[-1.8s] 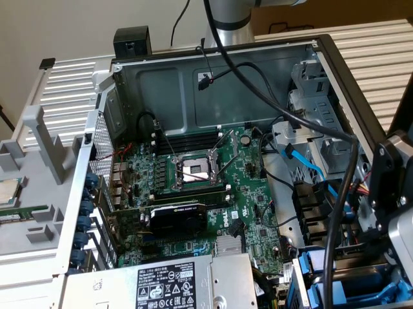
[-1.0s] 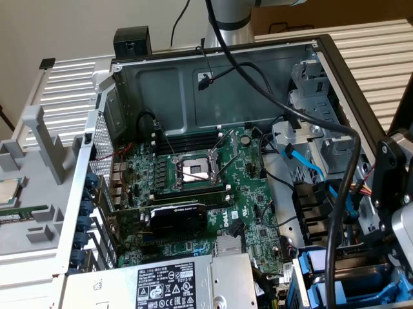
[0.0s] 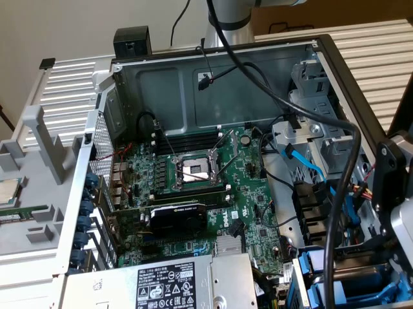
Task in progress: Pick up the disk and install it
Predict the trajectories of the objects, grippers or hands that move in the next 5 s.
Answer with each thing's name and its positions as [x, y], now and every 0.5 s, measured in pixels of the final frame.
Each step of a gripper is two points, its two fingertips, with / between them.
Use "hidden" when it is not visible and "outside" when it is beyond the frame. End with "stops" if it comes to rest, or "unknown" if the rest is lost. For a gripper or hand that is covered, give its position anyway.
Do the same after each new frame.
black two-finger gripper: [363, 245]/[371, 259] [362, 247]/[370, 262] [361, 248]/[369, 264] stops

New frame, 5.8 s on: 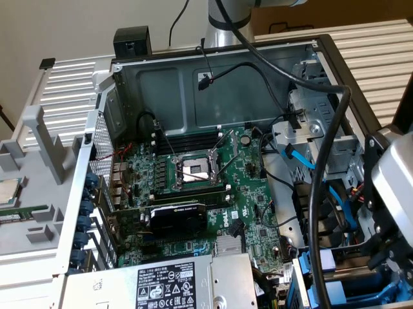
black two-finger gripper: [361, 251]/[369, 267] [361, 251]/[370, 267] [361, 252]/[370, 267] [361, 252]/[370, 267] [362, 252]/[370, 267] [362, 253]/[370, 267] [363, 254]/[371, 268] [362, 251]/[371, 263] [362, 247]/[370, 259] stops

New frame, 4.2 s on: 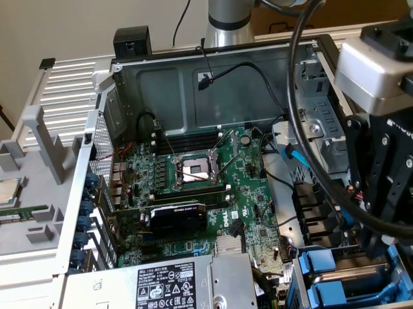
black two-finger gripper: [361, 246]/[370, 257] [361, 246]/[370, 257] [359, 244]/[368, 255] [357, 242]/[366, 253] [355, 242]/[364, 252] [354, 241]/[363, 252] [352, 241]/[361, 251] [350, 241]/[359, 251] stops

